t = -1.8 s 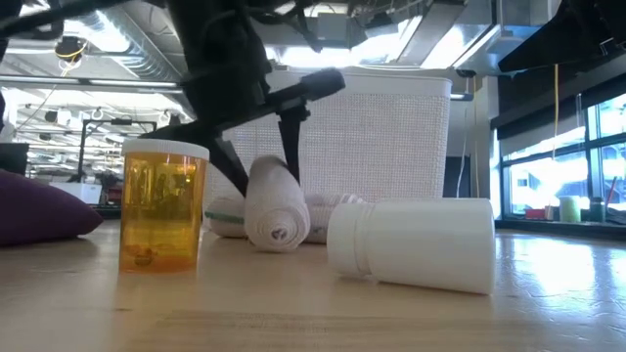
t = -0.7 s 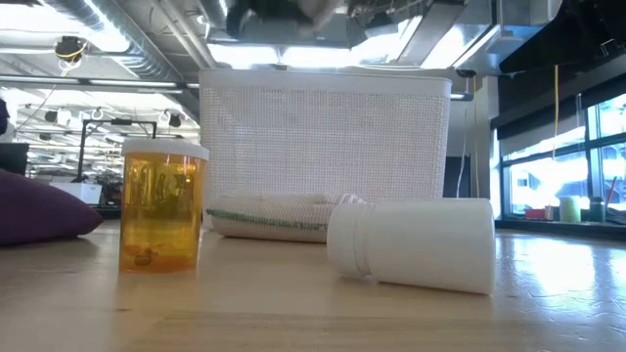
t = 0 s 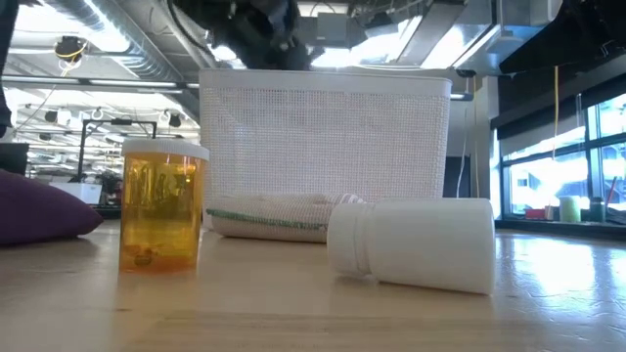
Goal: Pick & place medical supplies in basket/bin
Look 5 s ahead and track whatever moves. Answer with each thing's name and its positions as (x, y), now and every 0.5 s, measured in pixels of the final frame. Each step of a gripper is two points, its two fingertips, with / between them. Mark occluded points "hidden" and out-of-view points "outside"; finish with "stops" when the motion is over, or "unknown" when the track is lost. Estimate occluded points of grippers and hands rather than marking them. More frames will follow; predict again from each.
robot's left gripper: (323, 115)/(314, 124) (324, 172)/(312, 180) (329, 173)/(314, 183) (320, 182)/(302, 192) (319, 183)/(293, 196) (326, 146)/(303, 163) outside/(311, 13) outside (318, 69)/(279, 81) (317, 174)/(286, 200) (313, 191)/(282, 214)

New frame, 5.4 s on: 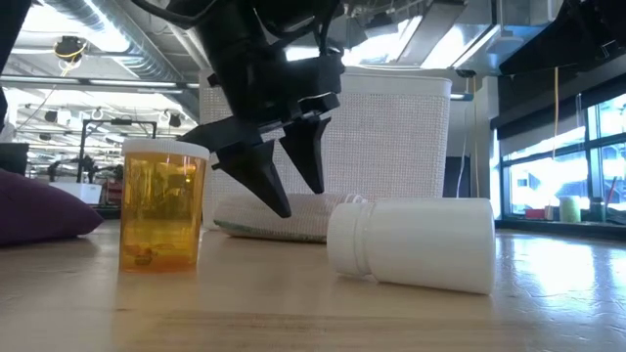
beige rolled bandage with green stripe: (291, 218) (291, 218) (291, 216) (294, 205) (296, 124) hidden (331, 15) hidden hidden hidden hidden
robot's left gripper: (319, 191)/(287, 213) (321, 190)/(293, 211) (309, 201)/(288, 217) (303, 215)/(285, 228) (309, 107)/(297, 110) outside (330, 9)/(324, 18) (321, 92)/(312, 99) (324, 155)/(313, 160) (322, 176)/(310, 181) (327, 174)/(314, 180)

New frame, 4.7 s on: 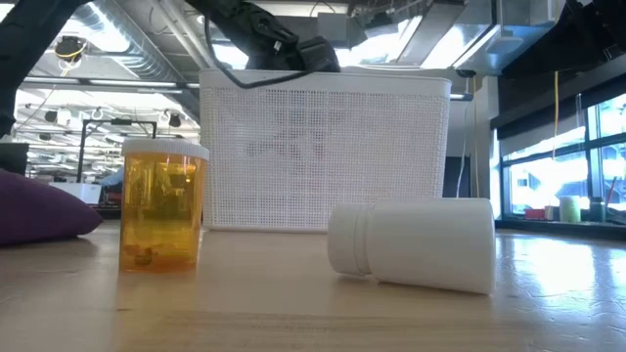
robot's left gripper: (327, 174)/(314, 180) (328, 174)/(314, 180) (328, 173)/(311, 181) (329, 171)/(309, 179) (326, 172)/(304, 181) (324, 149)/(293, 162) (308, 28)/(288, 32) outside (239, 42)/(243, 30) (208, 57)/(211, 44) (190, 73)/(191, 59)
robot's right gripper: (509, 57)/(521, 55) (509, 56)/(520, 55) (509, 56)/(520, 55) (509, 56)/(520, 55) (509, 56)/(520, 55) (509, 56)/(520, 55) (509, 57)/(521, 55) (510, 57)/(521, 54) (510, 57)/(521, 55) (500, 40)/(511, 44) (491, 43)/(505, 52)

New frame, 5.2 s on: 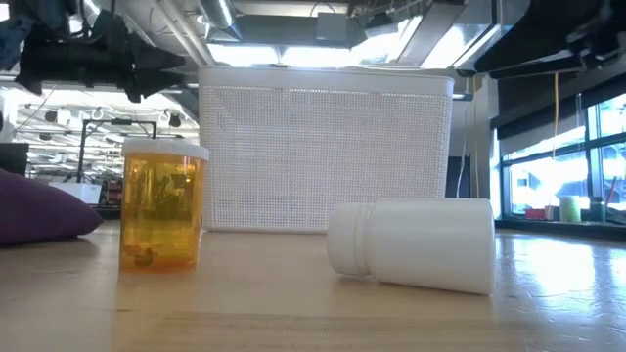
pink medicine bottle with white cap: hidden hidden hidden hidden hidden hidden hidden hidden hidden (434, 215) (403, 179)
robot's right gripper: (479, 51)/(495, 58) (476, 71)/(496, 77) (413, 14)/(438, 22) (408, 15)/(417, 41) (438, 70)/(404, 84) (474, 106)/(413, 110) (485, 184)/(406, 163) (494, 213)/(421, 192) (470, 222)/(413, 203) (401, 226)/(373, 208) (388, 165)/(384, 154)

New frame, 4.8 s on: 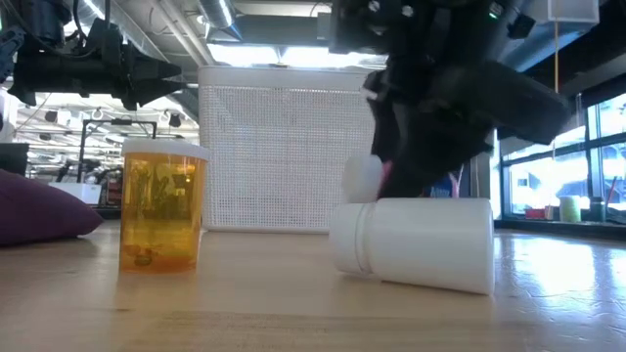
pink medicine bottle with white cap: (401, 184) (406, 172) (410, 161) (407, 167) (400, 185) (393, 203) (376, 165) (359, 126) (349, 98) (341, 60) (326, 11)
robot's left gripper: (182, 86)/(182, 71) (182, 86)/(182, 71) (182, 86)/(182, 74) (182, 89)/(183, 77) (182, 91)/(183, 80) (182, 91)/(183, 80) (182, 91)/(183, 80) (182, 94)/(183, 74) (180, 64)/(177, 38) outside (236, 3)/outside
robot's right gripper: (380, 194)/(370, 178) (391, 112)/(396, 110) (390, 93)/(402, 100) (373, 165)/(389, 165) (363, 191)/(381, 190) (368, 190)/(387, 188) (366, 171)/(387, 172) (321, 88)/(343, 90) (318, 78)/(340, 78) (316, 51)/(339, 49) outside

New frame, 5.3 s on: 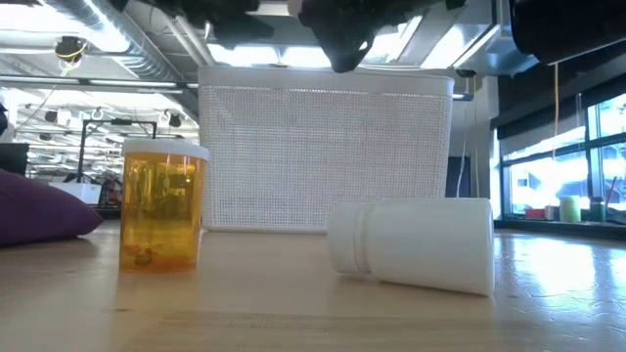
pink medicine bottle with white cap: (323, 6) (321, 5) (317, 4) (312, 4) (310, 2) (309, 4) (322, 3) (321, 43) hidden hidden hidden
robot's left gripper: (273, 30)/(257, 5) (290, 38)/(272, 7) (298, 26)/outside (304, 13)/outside (310, 10)/outside (307, 8)/outside (309, 5)/outside (319, 23)/(320, 15) (341, 90)/(343, 87) (352, 145)/(352, 148) (353, 176)/(352, 181)

